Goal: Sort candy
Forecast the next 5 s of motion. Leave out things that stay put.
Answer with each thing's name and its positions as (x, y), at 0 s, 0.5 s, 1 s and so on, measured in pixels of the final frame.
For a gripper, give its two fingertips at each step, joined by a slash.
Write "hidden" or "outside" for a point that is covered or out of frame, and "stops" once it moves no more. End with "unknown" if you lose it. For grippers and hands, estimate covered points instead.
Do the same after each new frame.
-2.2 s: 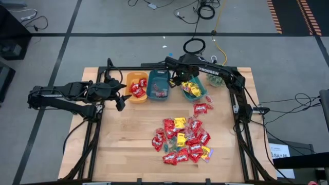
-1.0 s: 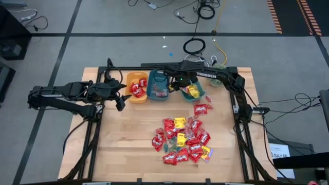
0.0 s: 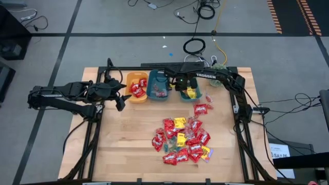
green plastic bin: (189, 86) (185, 86) (184, 86) stops
robot's right gripper: (179, 91)/(180, 91) (175, 88)/(175, 88) (172, 87)/(174, 87) (169, 84)/(173, 84) (154, 88)/(156, 86) (153, 99)/(154, 96) (157, 101)/(157, 98) (161, 100)/(161, 97) (163, 100)/(163, 100) stops

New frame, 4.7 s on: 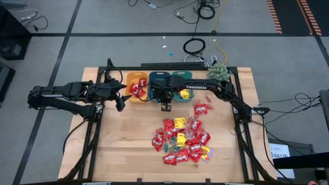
robot's right gripper: (165, 101)/(165, 100) (165, 101)/(165, 100) (163, 99)/(163, 97) (173, 97)/(174, 95) (187, 111)/(189, 109) (191, 117)/(193, 116) (183, 120)/(188, 112) (191, 118)/(200, 112) (209, 111)/(219, 109) (207, 99)/(217, 96) (206, 101)/(211, 100)

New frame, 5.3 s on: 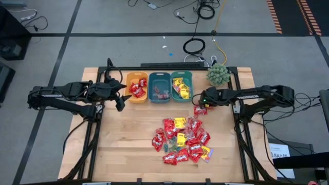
small pink wrapped candy: hidden (192, 78) (164, 75) hidden (162, 82) stops
red Skittles packet: (157, 144) (157, 144) (157, 144) (157, 144) (157, 144) (157, 144) (157, 144) (157, 144) (157, 144) (155, 141) (153, 115)
robot's left gripper: (127, 86)/(132, 95) (127, 86)/(132, 95) (127, 86)/(132, 95) (127, 86)/(132, 95) (129, 85)/(133, 94) (140, 86)/(144, 96) (161, 101)/(163, 112) (163, 125)/(163, 135) (157, 140)/(154, 149) (153, 143)/(153, 144) (154, 115)/(154, 116)
robot's right gripper: (209, 101)/(209, 101) (198, 86)/(198, 86) (164, 74)/(164, 74) (159, 80)/(161, 79) (168, 86)/(173, 82) (197, 96)/(203, 92) (205, 120)/(209, 117) (206, 128)/(210, 124) (205, 133)/(209, 130) stops

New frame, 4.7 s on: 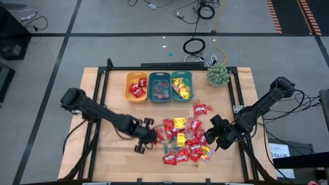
red Skittles packet: (154, 139) (152, 99) (144, 86) (137, 74) (133, 71) (135, 75) hidden hidden (132, 87) stops
robot's left gripper: (153, 137)/(152, 139) (151, 98)/(151, 100) (138, 81)/(138, 82) (133, 72)/(136, 77) (130, 72)/(135, 79) (132, 74)/(135, 81) (131, 73)/(136, 80) (138, 85)/(141, 93) (150, 112)/(152, 122) (160, 133)/(160, 143) (157, 142)/(157, 145)

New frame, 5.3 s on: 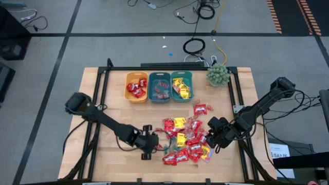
red Skittles packet: (157, 142) (151, 120) (145, 98) (141, 80) (142, 80) (142, 81) (142, 81) (142, 81) (142, 81) (142, 81) hidden
small pink wrapped candy: (159, 130) (159, 130) (159, 130) (159, 130) (159, 130) (159, 130) (159, 130) hidden hidden (157, 103) (157, 83)
robot's left gripper: (156, 143)/(156, 145) (146, 106)/(147, 108) (135, 78)/(136, 79) (131, 68)/(136, 74) (130, 67)/(136, 73) (149, 92)/(149, 99) (157, 118)/(155, 124) (160, 130)/(158, 136) (158, 136)/(158, 136) (157, 99)/(157, 99) (157, 83)/(157, 84)
robot's right gripper: (205, 136)/(209, 131) (203, 134)/(207, 130) (202, 131)/(206, 128) stops

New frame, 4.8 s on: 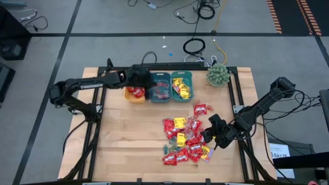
small pink wrapped candy: (156, 83) (159, 82) (158, 86) (157, 88) (156, 90) stops
yellow candy packet: (179, 123) (179, 123) (179, 123) (179, 123) (179, 123) (179, 123) (181, 114) (182, 103) (180, 83) stops
robot's left gripper: (157, 85)/(157, 85) (159, 80)/(161, 85) (160, 79)/(163, 86) (162, 85)/(165, 92) (156, 99)/(157, 109) (148, 115)/(147, 124) (140, 113)/(140, 122) (140, 108)/(138, 117) stops
robot's right gripper: (201, 133)/(205, 130) (200, 132)/(205, 131) (200, 132)/(205, 131) (199, 133)/(204, 130) (182, 126)/(185, 120) (180, 122)/(183, 116) (182, 124)/(182, 123) (183, 102)/(183, 102) (186, 80)/(187, 80) (184, 82)/(190, 79) (179, 95)/(184, 90)

